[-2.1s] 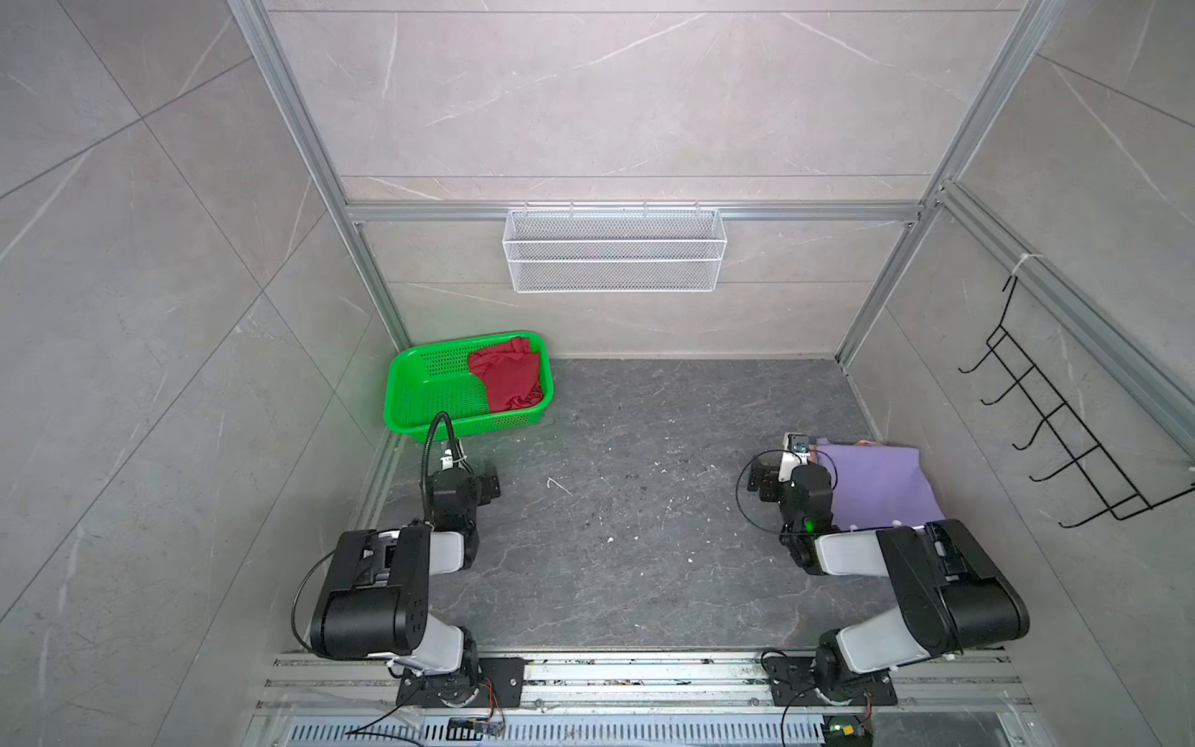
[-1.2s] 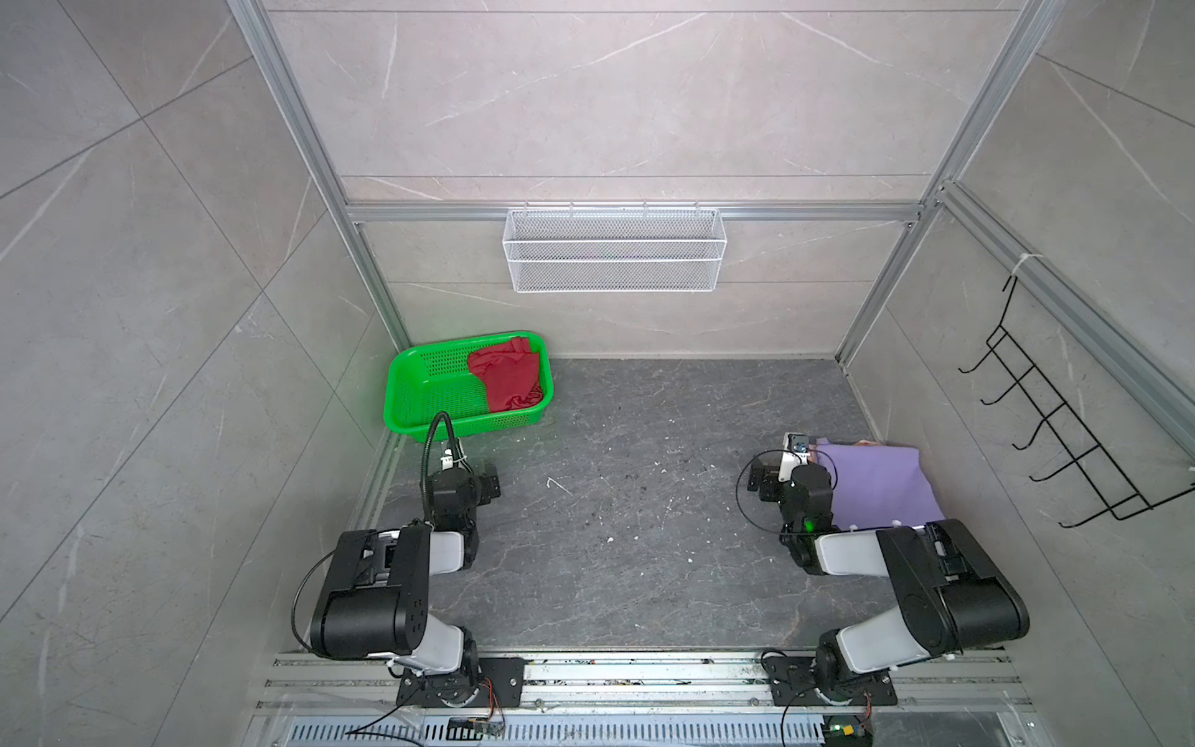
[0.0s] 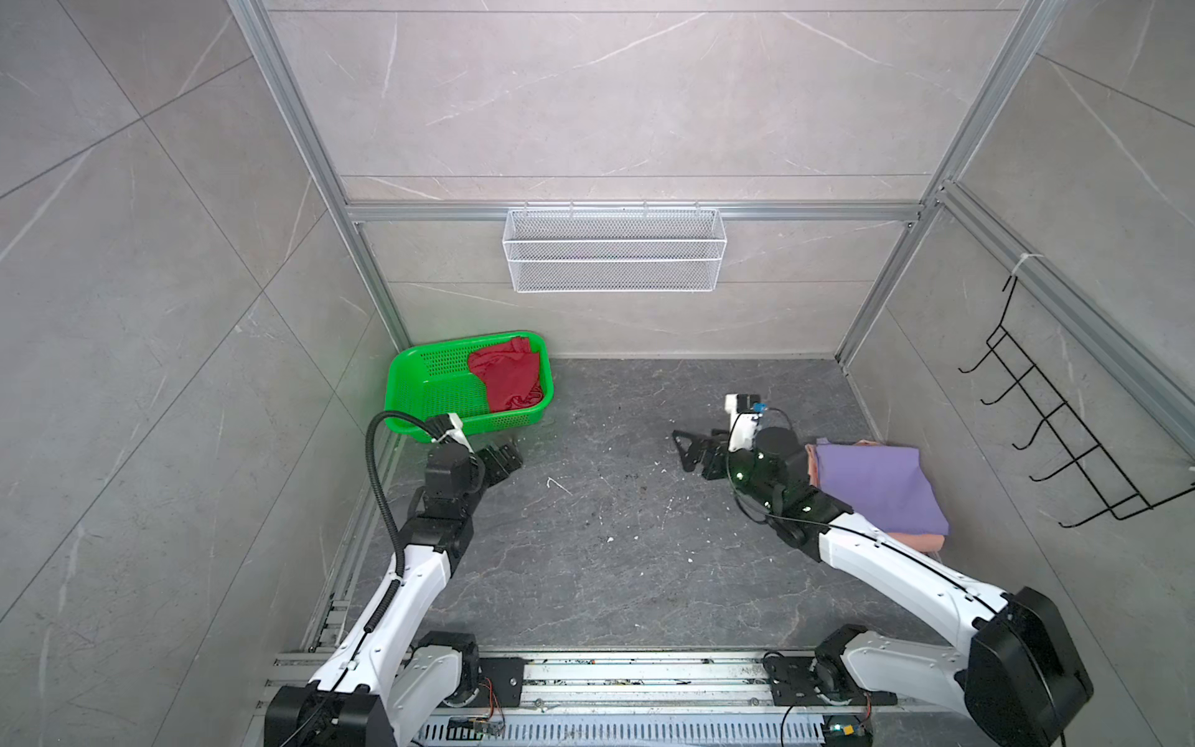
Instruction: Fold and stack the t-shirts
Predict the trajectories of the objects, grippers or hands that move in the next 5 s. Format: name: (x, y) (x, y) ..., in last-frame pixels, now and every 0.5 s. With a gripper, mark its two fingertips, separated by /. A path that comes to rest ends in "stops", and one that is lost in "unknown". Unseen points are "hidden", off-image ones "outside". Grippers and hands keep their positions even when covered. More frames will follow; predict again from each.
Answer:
red printed t-shirt: (508, 374) (508, 374) (508, 374) (508, 374) (508, 374) (508, 374) (546, 389) (601, 453) (581, 508) stops
left gripper: (487, 444)/(513, 444) (562, 455)/(583, 462) (532, 406)/(555, 415) (503, 388)/(514, 401) (513, 388)/(518, 397) (512, 363)/(516, 369) (540, 350)/(544, 356) (575, 389)/(587, 397) (545, 435)/(568, 445) (555, 480)/(574, 489) (560, 525)/(578, 536)
right gripper: (674, 433)/(711, 433) (626, 471)/(655, 468) (658, 460)/(682, 464) (669, 454)/(690, 463) (636, 454)/(658, 462) (637, 460)/(661, 467) (656, 461)/(680, 470) (682, 458)/(703, 471) (675, 469)/(695, 480) (651, 478)/(668, 486) (635, 483)/(648, 492)

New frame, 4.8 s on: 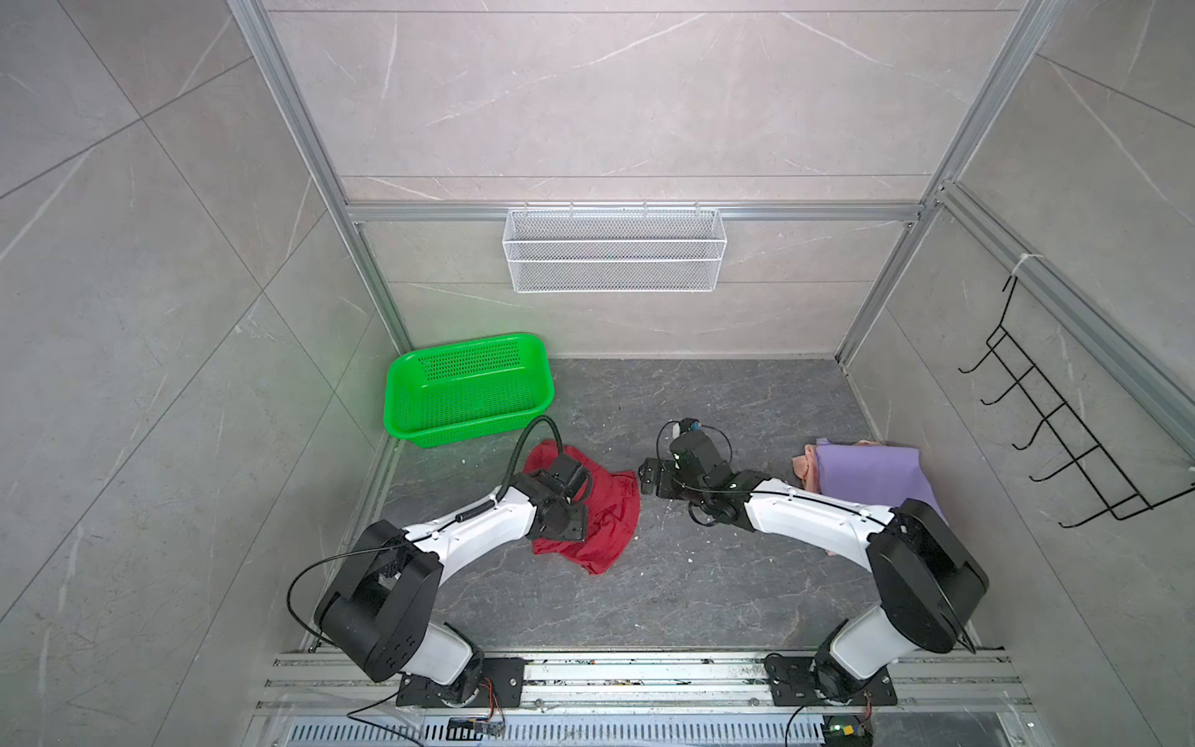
red printed t-shirt: (581, 508) (581, 508) (584, 506) (587, 505) (625, 490) (623, 503) (660, 481) (647, 501) (640, 509) stops
left gripper: (566, 523)/(583, 534) (554, 526)/(572, 537) (553, 519)/(564, 530) (550, 509)/(554, 514) (510, 471)/(514, 475) (517, 477)/(520, 481) (509, 462)/(513, 465) (534, 460)/(538, 464) (549, 461)/(569, 467) (612, 543)/(635, 555) (639, 567)/(663, 581)
right gripper: (640, 484)/(657, 491) (628, 481)/(636, 492) (625, 479)/(628, 485) (637, 473)/(639, 479) (725, 429)/(727, 434) (733, 441)/(734, 447) (802, 411)/(805, 417) (740, 424)/(745, 426) (719, 430)/(724, 431) (726, 437)/(730, 441) (734, 448)/(738, 452)

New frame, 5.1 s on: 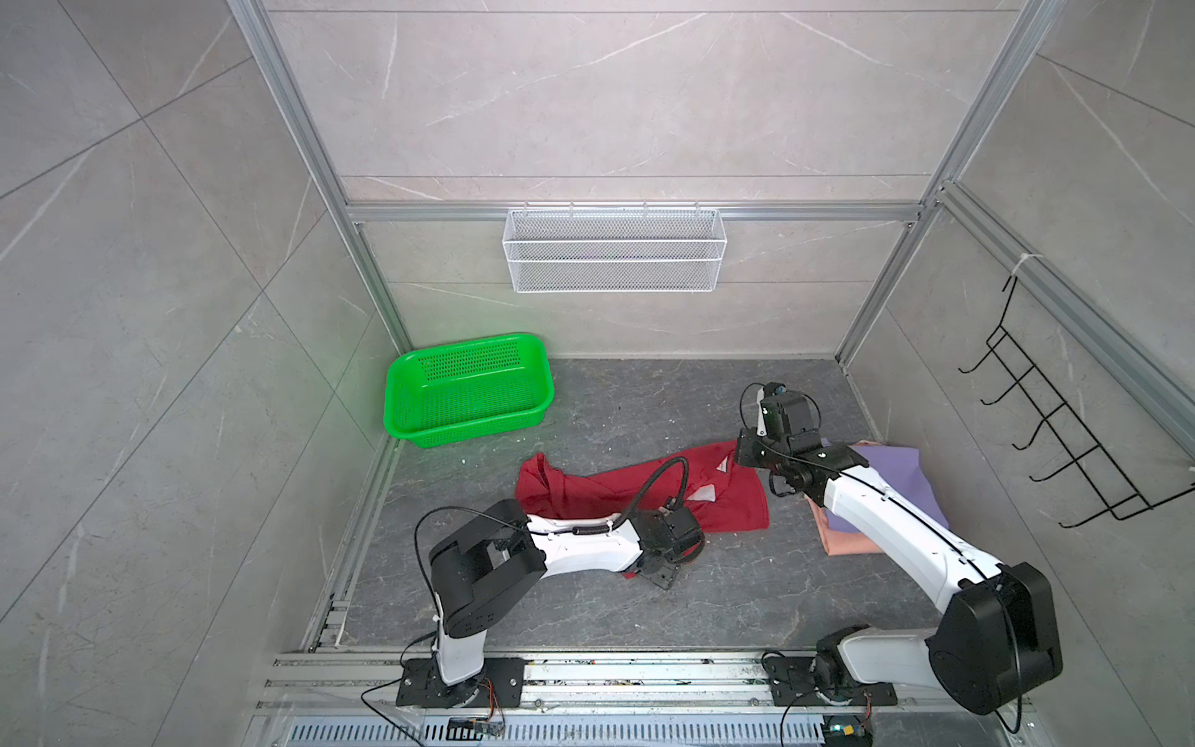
red printed t-shirt: (640, 510) (643, 505) (655, 478) (661, 452) (668, 469) (656, 481) (657, 496) (659, 509) stops
left gripper: (644, 571)/(668, 586) (627, 551)/(634, 555) (534, 450)/(538, 454) (499, 366)/(504, 370) (555, 375)/(560, 379) (583, 405)/(586, 409) (597, 467)/(601, 471) (605, 539)/(614, 543) (586, 564)/(610, 568) (586, 571)/(609, 575) (597, 562)/(603, 564)
right gripper: (736, 450)/(739, 454) (744, 443)/(748, 447) (786, 407)/(790, 411) (878, 379)/(881, 385) (771, 368)/(775, 372) (736, 406)/(740, 410) (753, 442)/(756, 446) (758, 470)/(761, 474) stops

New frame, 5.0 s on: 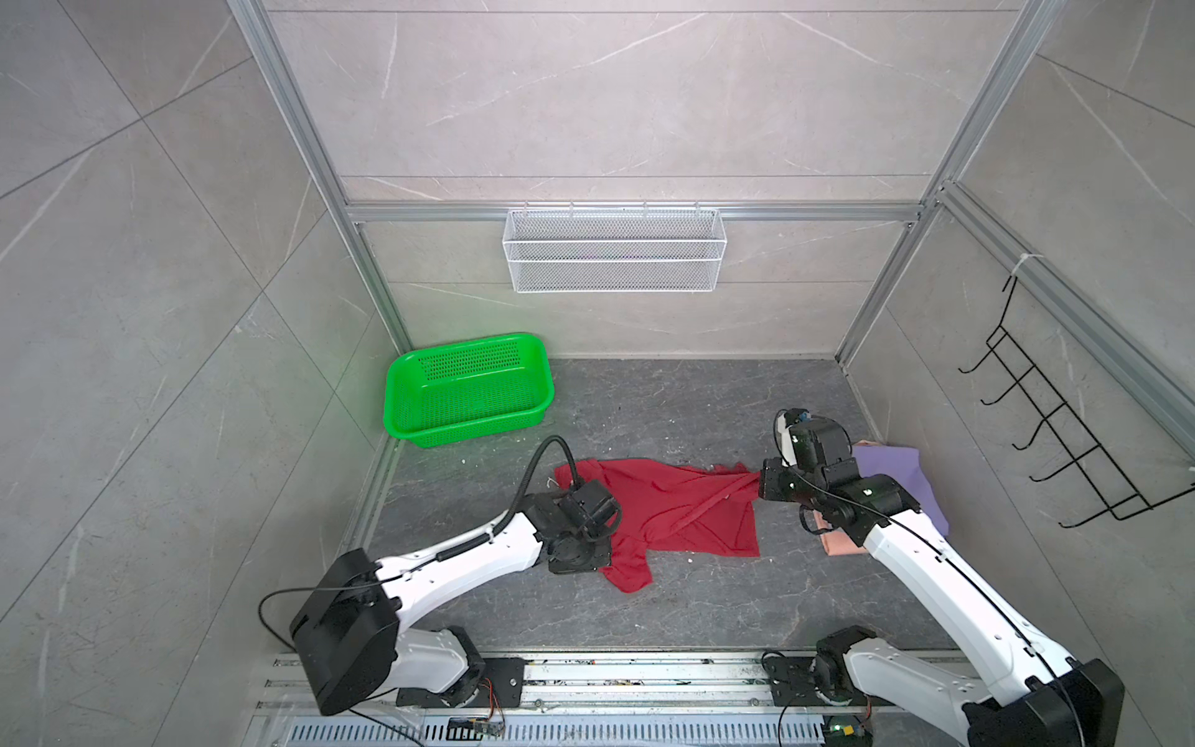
red printed t-shirt: (657, 512) (655, 514) (655, 514) (655, 514) (655, 514) (655, 512) (670, 454) (680, 463) (667, 520) (654, 504) (654, 504)
left gripper: (597, 562)/(603, 564) (642, 486)/(650, 487) (605, 482)/(624, 485) (603, 500)/(624, 502) (612, 493)/(618, 495) (612, 469)/(616, 473) (486, 389)/(494, 394) (398, 338)/(410, 345) (577, 302)/(583, 307) (601, 384)/(608, 386) (585, 378)/(600, 376)
right gripper: (760, 478)/(764, 482) (754, 478)/(758, 482) (753, 478)/(757, 482) (749, 480)/(753, 484) (751, 480)/(754, 484) (756, 471)/(760, 474) (865, 377)/(869, 384) (980, 352)/(989, 350) (783, 348)/(787, 353) (715, 424)/(722, 426) (718, 401)/(736, 403)

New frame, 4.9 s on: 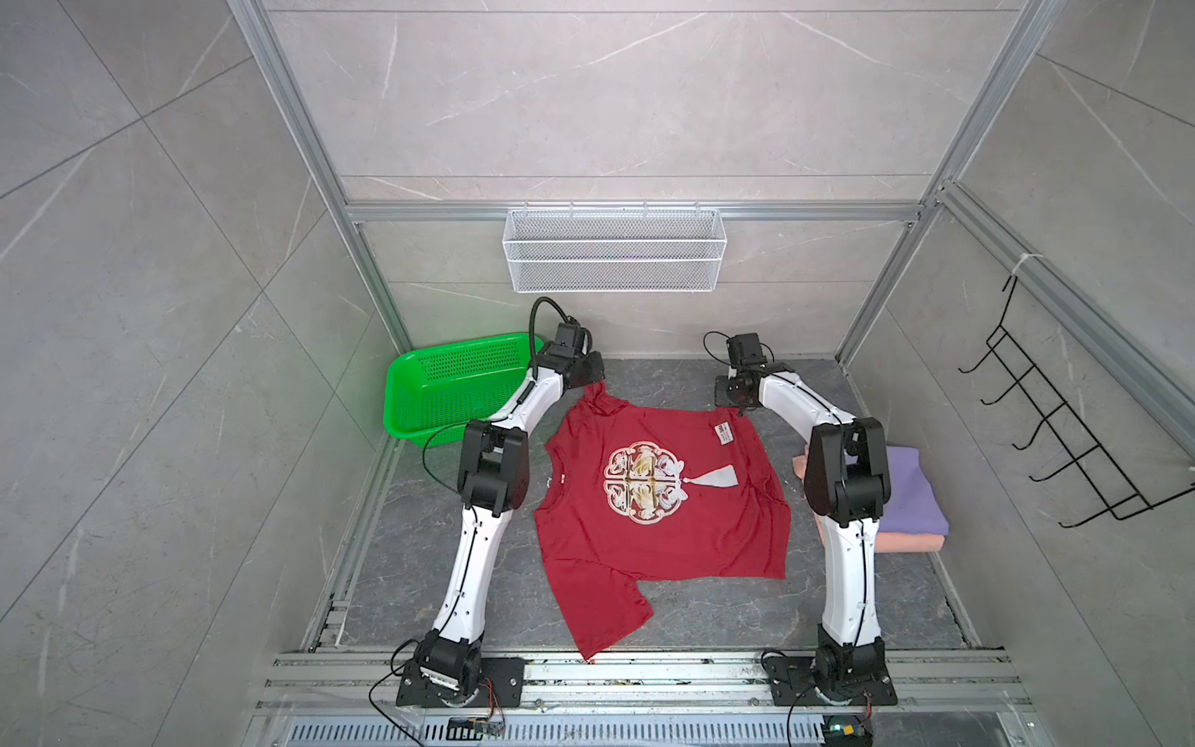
left gripper: (588, 381)/(603, 379) (566, 360)/(583, 357) (611, 398)/(627, 398) (600, 411)/(618, 411) (603, 409)/(622, 407) (622, 400)/(632, 400) (631, 403)/(636, 403) (597, 421)/(603, 423) (574, 437)/(580, 438) (569, 418)/(582, 415) (587, 400)/(602, 396)
right gripper: (717, 402)/(734, 403) (728, 396)/(747, 400) (738, 415)/(747, 428) (732, 466)/(745, 481) (732, 478)/(747, 491) (734, 482)/(749, 495) (740, 486)/(751, 497) (746, 496)/(754, 504) stops

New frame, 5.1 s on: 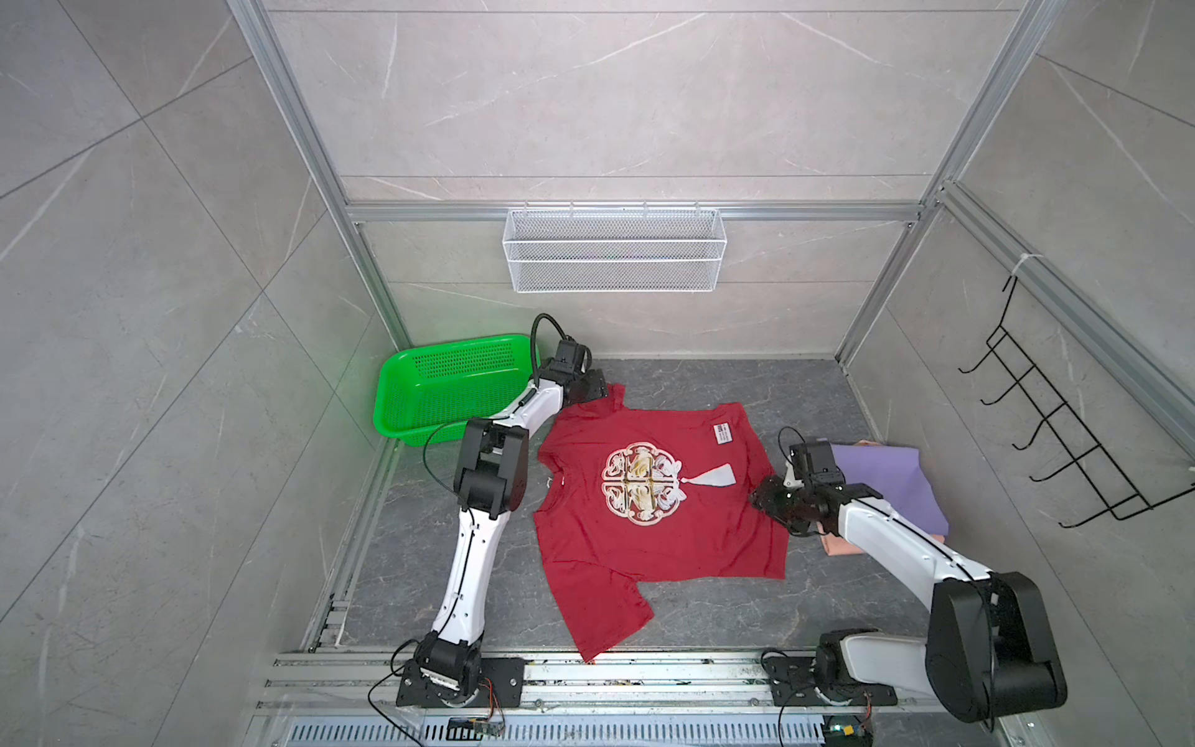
left gripper: (590, 398)/(605, 394) (599, 387)/(605, 387) (594, 376)/(600, 376) (588, 377)/(593, 377) (579, 371)/(592, 370) (574, 379)/(590, 375) (578, 385)/(592, 382) (583, 385)/(590, 384) (575, 365)/(579, 367) (566, 385)/(570, 388) (561, 434)/(566, 438)
right gripper: (752, 495)/(760, 508) (730, 418)/(736, 424) (718, 396)/(724, 403) (731, 390)/(738, 399) (734, 388)/(743, 401) (731, 391)/(742, 406) (724, 395)/(735, 409) (727, 397)/(732, 405) (738, 400)/(742, 405) (745, 419)/(749, 423) (749, 448)/(753, 452)

